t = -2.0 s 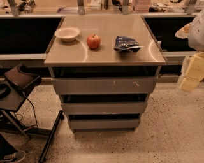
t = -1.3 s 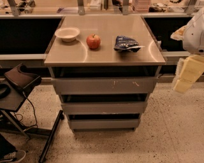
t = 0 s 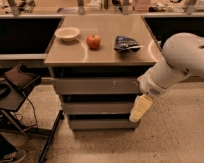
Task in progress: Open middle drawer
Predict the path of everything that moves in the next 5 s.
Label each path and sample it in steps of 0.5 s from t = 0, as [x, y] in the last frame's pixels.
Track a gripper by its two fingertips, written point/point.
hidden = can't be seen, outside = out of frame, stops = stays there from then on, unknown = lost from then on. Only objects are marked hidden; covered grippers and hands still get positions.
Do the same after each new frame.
robot gripper: [133, 120]/[138, 79] [129, 120]/[136, 80] [117, 122]/[125, 83] [107, 123]/[117, 87] [107, 123]/[119, 89] [107, 123]/[121, 92] [111, 124]/[126, 97] [113, 124]/[127, 97] [114, 123]/[129, 97] [119, 123]/[128, 97] [123, 124]/[127, 96]

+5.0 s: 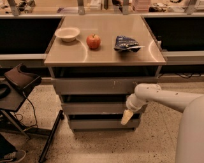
gray drawer: [104, 101] [104, 101] [104, 101] [104, 101] [105, 102] [105, 103] [105, 104] [105, 104] [105, 105] stops
robot gripper: [123, 124]/[127, 96] [119, 123]/[125, 98] [114, 121]/[122, 101] [116, 120]/[122, 102] [118, 115]/[122, 105] [120, 113]/[122, 107] [120, 115]/[122, 108] [120, 115]/[122, 109] [120, 117]/[122, 110] [120, 118]/[122, 111] [121, 120]/[123, 113]

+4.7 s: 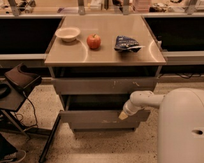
gray drawer: [105, 106] [105, 107] [105, 109] [105, 110] [105, 110] [105, 111] [105, 111] [105, 113] [105, 114] stops
robot gripper: [120, 118]/[122, 111] [121, 121]/[123, 114] [121, 124]/[124, 117] [122, 125]/[124, 118] [122, 127]/[124, 119] [122, 128]/[125, 119] [123, 128]/[126, 119] [124, 131]/[126, 121] [124, 132]/[127, 122] [125, 132]/[128, 122] [126, 134]/[128, 124]

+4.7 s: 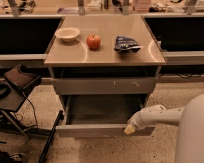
gray drawer: [105, 114] [105, 115] [105, 117] [105, 117] [105, 118] [105, 119] stops
robot gripper: [125, 132]/[128, 122] [126, 135]/[129, 124] [126, 137]/[129, 126] [127, 139]/[130, 128] [127, 140]/[130, 129] [127, 141]/[130, 130] [127, 141]/[131, 130] [127, 142]/[131, 130] [128, 142]/[132, 131] [128, 143]/[132, 132] [129, 144]/[133, 132]

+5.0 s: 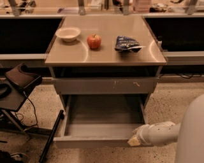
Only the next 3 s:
robot gripper: [129, 144]/[133, 132] [129, 144]/[133, 133] [129, 145]/[134, 134] [130, 145]/[135, 135] stops

